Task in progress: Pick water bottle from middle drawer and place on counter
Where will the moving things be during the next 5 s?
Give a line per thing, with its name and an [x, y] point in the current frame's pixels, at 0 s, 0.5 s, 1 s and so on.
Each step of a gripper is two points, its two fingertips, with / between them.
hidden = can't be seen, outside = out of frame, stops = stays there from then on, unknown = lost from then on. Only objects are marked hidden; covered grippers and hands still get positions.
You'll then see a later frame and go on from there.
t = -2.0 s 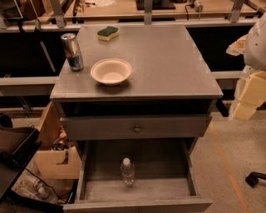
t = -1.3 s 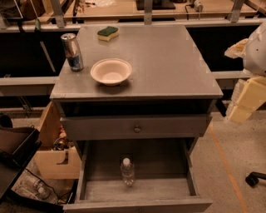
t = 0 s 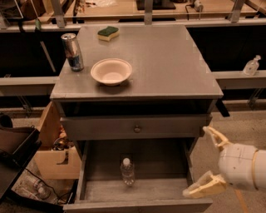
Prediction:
robot gripper with yellow fingers: [204, 129]/[183, 194] [195, 133]/[176, 194] [191, 137]/[174, 196] [188, 144]/[175, 201] [185, 156]/[177, 211] [177, 157]/[171, 208] [168, 156]/[162, 201] [159, 151]/[151, 192] [154, 149]/[148, 191] [146, 147]/[141, 189] [139, 145]/[135, 187]

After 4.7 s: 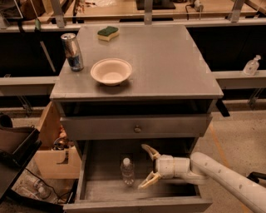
clear plastic water bottle: [128, 172] [128, 172] [128, 172] [127, 172] [126, 171] [126, 171] [127, 171] [132, 170] [145, 165] [157, 160] [168, 151]
robot gripper with yellow fingers: [142, 146]/[138, 188] [137, 145]/[133, 186] [134, 147]/[129, 187] [125, 154]/[122, 180] [121, 158]/[118, 176] [121, 160]/[118, 174] [122, 160]/[120, 175] [127, 159]/[124, 173] [141, 152]/[135, 167] [154, 146]/[147, 161] [165, 136]/[156, 151]

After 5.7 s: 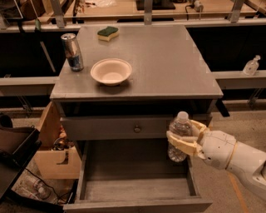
clear plastic water bottle: [180, 137] [193, 122] [206, 107] [222, 89] [230, 66] [220, 47] [212, 37] [204, 31] [197, 25] [195, 30] [191, 32]
robot gripper with yellow fingers: [179, 120]/[167, 134] [194, 104]/[180, 118] [209, 88]/[194, 102] [226, 71]/[209, 84] [234, 50]/[219, 60] [223, 32]/[210, 42] [214, 23]/[202, 32] [206, 17]/[195, 26] [199, 11]/[188, 20] [196, 17]/[186, 25] [191, 19]/[182, 28]

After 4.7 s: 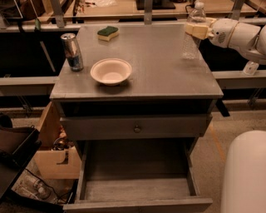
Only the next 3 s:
clear plastic water bottle: [194, 31] [189, 32] [185, 33] [183, 35] stops
robot gripper with yellow fingers: [194, 19]/[185, 27] [190, 19]/[181, 28] [185, 21]/[176, 29] [183, 23]/[174, 31] [182, 25]/[173, 32] [182, 25]/[172, 34] [180, 26]/[169, 37]

